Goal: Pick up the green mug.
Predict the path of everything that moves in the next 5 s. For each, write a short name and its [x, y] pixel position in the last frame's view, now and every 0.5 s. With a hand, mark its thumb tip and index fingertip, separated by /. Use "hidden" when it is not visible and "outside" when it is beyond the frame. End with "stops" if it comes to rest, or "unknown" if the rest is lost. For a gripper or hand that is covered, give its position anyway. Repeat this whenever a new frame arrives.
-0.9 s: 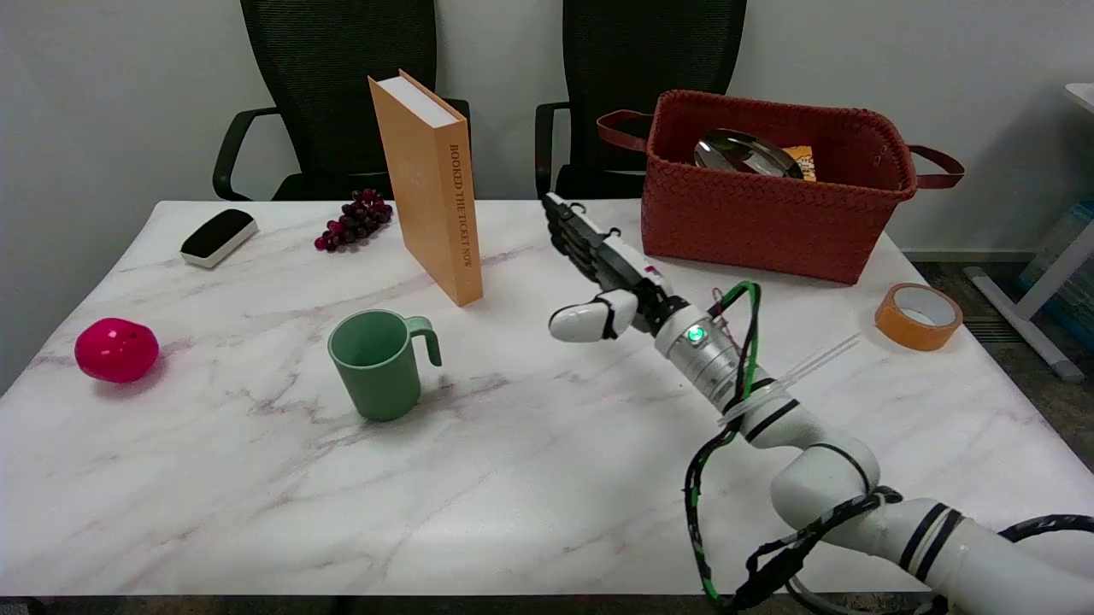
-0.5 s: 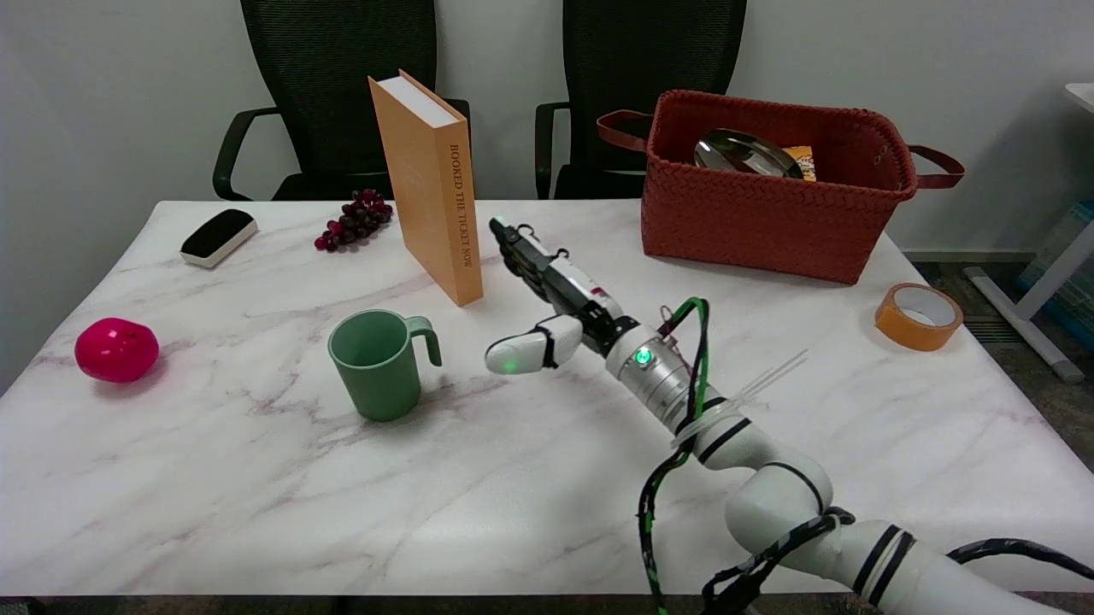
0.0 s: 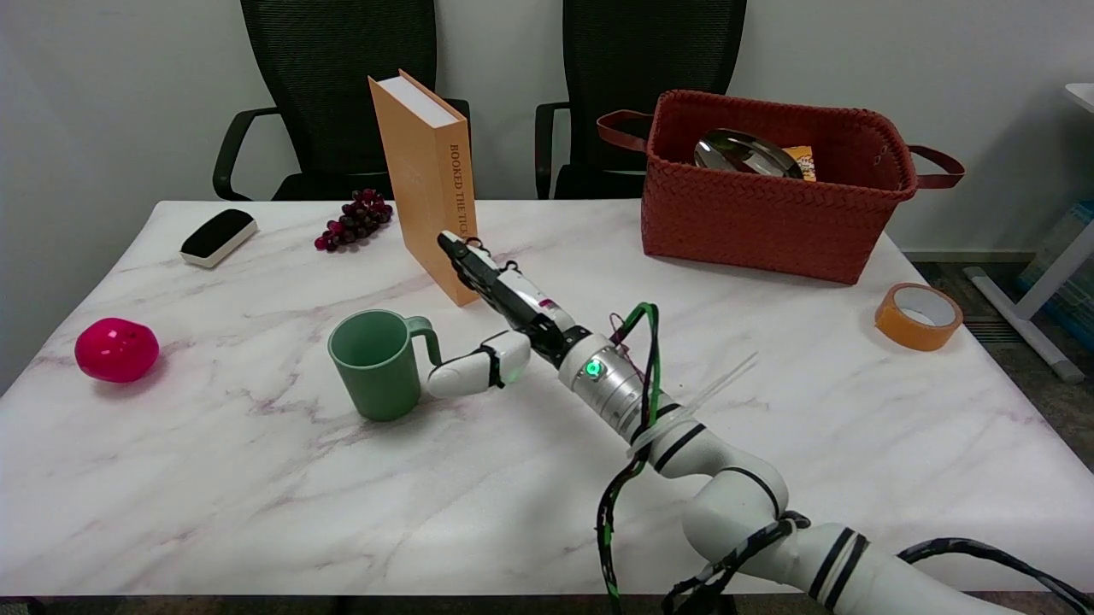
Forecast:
robot hand: [432, 384]/[443, 236] [410, 383]/[415, 229] [408, 389]/[404, 240] [406, 400]/[396, 252] [406, 415]/[390, 264] [404, 428]/[382, 278] [400, 434]/[367, 301] [398, 434]/[367, 306] [400, 432]/[371, 301] [408, 432]/[386, 282] [421, 427]/[394, 272]

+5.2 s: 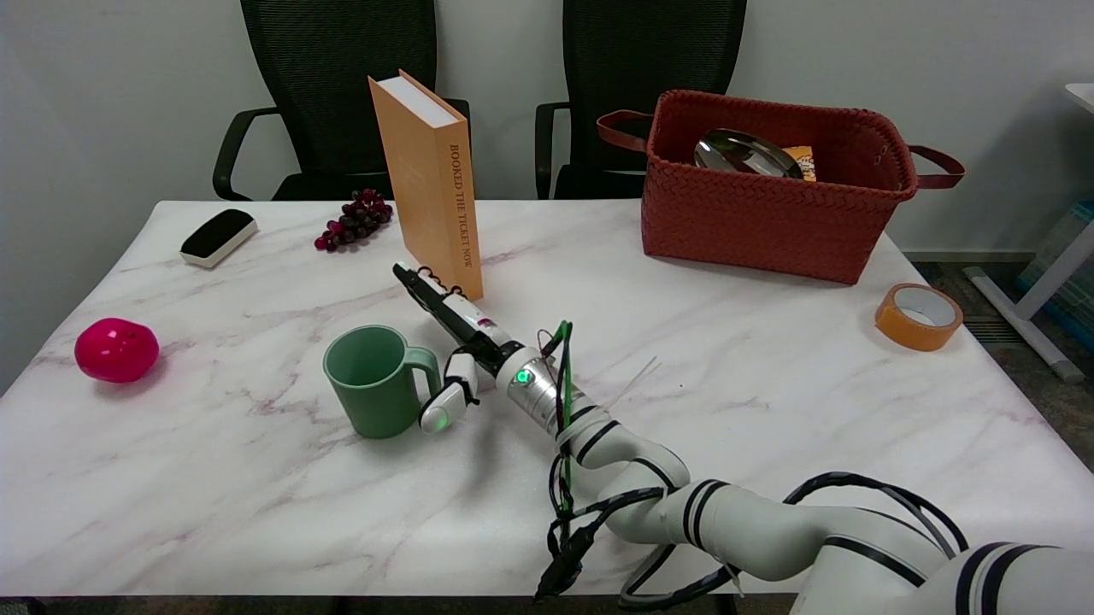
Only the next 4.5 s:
robot hand: [426, 425]/[397, 268] [438, 429]/[378, 266] [432, 444]/[366, 275] [424, 461]/[362, 296] [417, 472]/[359, 307] [402, 470]/[350, 318] [400, 464]/[352, 320] [401, 460]/[351, 314] [402, 457]/[349, 303] [407, 451]/[349, 303]

